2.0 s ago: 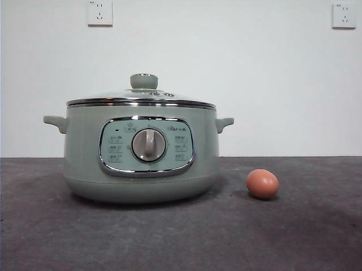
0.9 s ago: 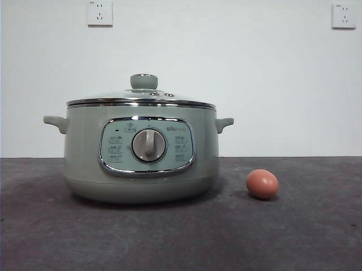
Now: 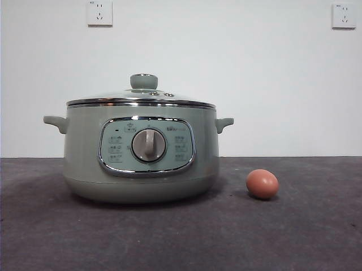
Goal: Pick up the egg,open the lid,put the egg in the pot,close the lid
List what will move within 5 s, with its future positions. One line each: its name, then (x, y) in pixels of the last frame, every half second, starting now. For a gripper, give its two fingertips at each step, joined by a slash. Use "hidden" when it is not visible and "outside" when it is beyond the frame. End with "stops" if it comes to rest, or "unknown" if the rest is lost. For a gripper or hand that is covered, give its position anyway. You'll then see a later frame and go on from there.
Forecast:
glass pot lid with green knob: (141, 93) (141, 93) (141, 93) (141, 93) (141, 93) (141, 93) (142, 64) hidden hidden hidden hidden
left gripper: outside outside (108, 41)/(143, 21) (125, 86)/(159, 75) (129, 90)/(162, 84) (133, 89)/(159, 85) (132, 53)/(157, 49) outside outside outside outside
right gripper: outside outside outside outside outside outside outside (270, 81)/(316, 103) (248, 158)/(295, 167) (246, 178)/(285, 182) (242, 175)/(275, 177)

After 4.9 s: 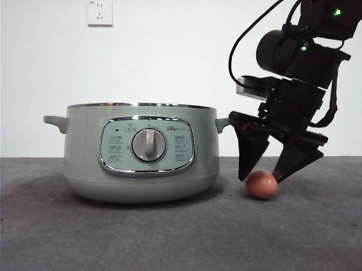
glass pot lid with green knob: hidden hidden hidden hidden hidden hidden hidden (59, 4) (119, 61) (143, 88) (143, 92)
brown egg: (261, 184) (264, 151) (232, 60) (158, 81) hidden hidden hidden hidden hidden hidden hidden
left gripper: outside outside outside outside outside outside outside outside (129, 67)/(156, 65) (135, 80)/(160, 78) (135, 87)/(160, 84)
right gripper: (241, 181)/(274, 183) (248, 152)/(277, 154) (219, 61)/(244, 66) (146, 82)/(169, 87) (129, 135)/(153, 139) (124, 139)/(157, 141) (171, 17)/(201, 19) outside outside outside outside

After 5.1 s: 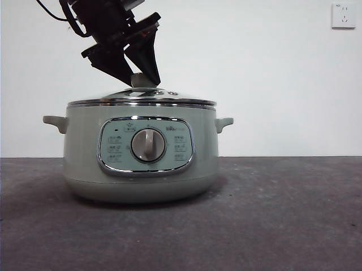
left gripper: (135, 88)/(159, 84) (134, 87)/(158, 84) (134, 81)/(160, 77) outside outside outside outside outside outside outside outside

